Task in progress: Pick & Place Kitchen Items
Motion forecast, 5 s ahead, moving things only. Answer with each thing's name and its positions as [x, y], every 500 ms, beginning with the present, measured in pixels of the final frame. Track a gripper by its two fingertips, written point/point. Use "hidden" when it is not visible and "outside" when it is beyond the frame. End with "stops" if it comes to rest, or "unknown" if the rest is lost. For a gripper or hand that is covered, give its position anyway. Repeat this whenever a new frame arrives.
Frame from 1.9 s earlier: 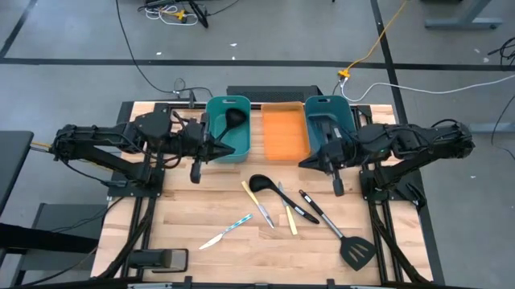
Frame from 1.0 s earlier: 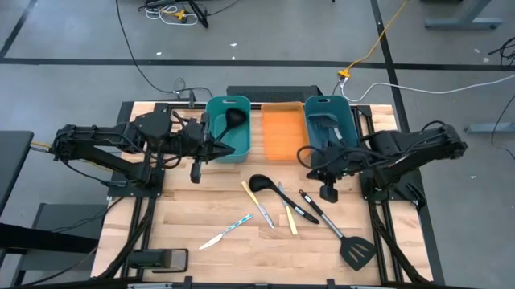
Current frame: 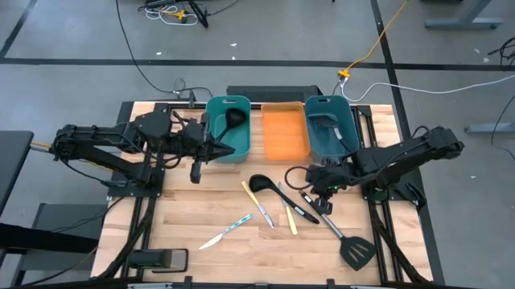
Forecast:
robot's right gripper: [312, 193]/[312, 193] [315, 198]/[316, 198] [313, 200]/[313, 200] [312, 202]/[312, 202] [310, 208]/[314, 203] [310, 209]/[316, 202] [310, 207]/[316, 200] [311, 211]/[317, 203] stops

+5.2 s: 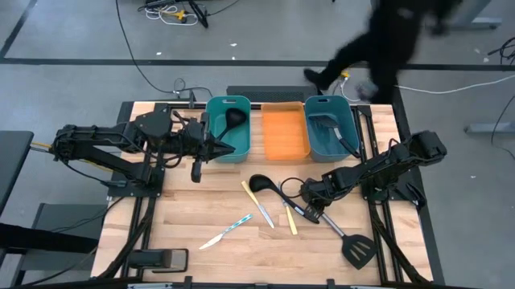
black slotted spatula with steel neck: [340, 231] [336, 227] [332, 223] [327, 218] [318, 210] [309, 199] [305, 182] [306, 165] [309, 145] [314, 123] [322, 109]
robot's left gripper: [235, 150]/[235, 151] [235, 150]/[235, 151] [235, 150]/[235, 150] [235, 150]/[235, 151] [235, 150]/[235, 151] [235, 150]/[235, 150] [235, 150]/[235, 150] [235, 150]/[235, 150] [233, 144]/[233, 145] [228, 135]/[228, 136] [228, 131]/[228, 131]
robot's right gripper: [313, 209]/[315, 206] [310, 208]/[312, 205] [308, 207]/[310, 204] [300, 200]/[302, 196] [293, 191]/[295, 187] [286, 180]/[288, 176] [284, 161]/[286, 157] [291, 141]/[294, 138] [296, 120]/[299, 117] [307, 95]/[310, 92] [316, 81]/[320, 79]

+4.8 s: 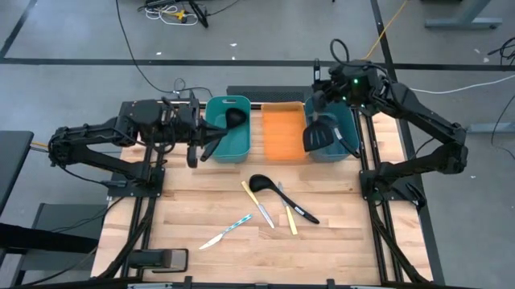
black slotted spatula with steel neck: [318, 112] [327, 104] [330, 102] [328, 99] [328, 101] [328, 103] [329, 105] [331, 102] [330, 98] [327, 103] [326, 107]
robot's right gripper: [313, 86]/[316, 83] [324, 78]/[328, 76] [327, 75]/[331, 74] [326, 72]/[330, 71] [318, 82]/[322, 80] [322, 81]/[326, 79] [326, 80]/[330, 79] [330, 76]/[334, 75] [328, 74]/[332, 72] [326, 78]/[329, 75] [325, 83]/[327, 81]

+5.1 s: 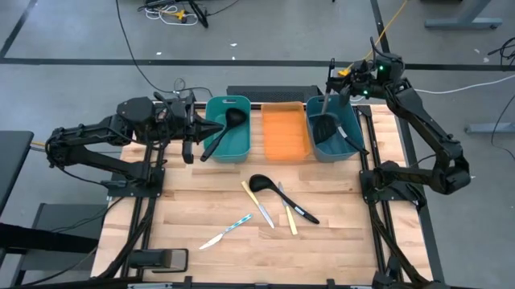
black slotted spatula with steel neck: [326, 108] [330, 108] [331, 114] [334, 116] [328, 118] [319, 121] stops
robot's right gripper: [326, 83]/[328, 80] [332, 83]/[333, 81] [331, 89]/[333, 87] [332, 91]/[334, 89] [332, 93]/[335, 90] [332, 93]/[336, 89] [331, 88]/[334, 85] [328, 89]/[329, 88] [320, 92]/[320, 92] [308, 98]/[309, 98] [299, 114]/[300, 114]

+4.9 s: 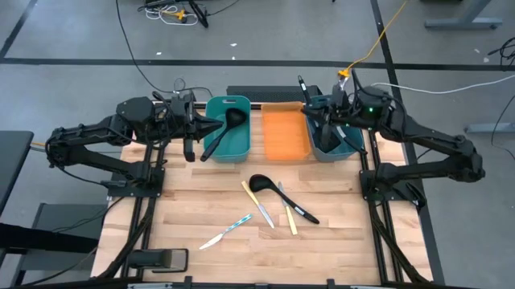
robot's left gripper: [223, 124]/[223, 124] [223, 124]/[223, 124] [216, 129]/[216, 129] [199, 131]/[199, 131] stops
robot's right gripper: [301, 110]/[301, 110] [297, 129]/[297, 129] [296, 144]/[296, 144] [283, 166]/[283, 166] [285, 176]/[285, 175] [293, 193]/[293, 189] [290, 209]/[292, 197] [295, 216]/[298, 205] [298, 216]/[301, 204] stops

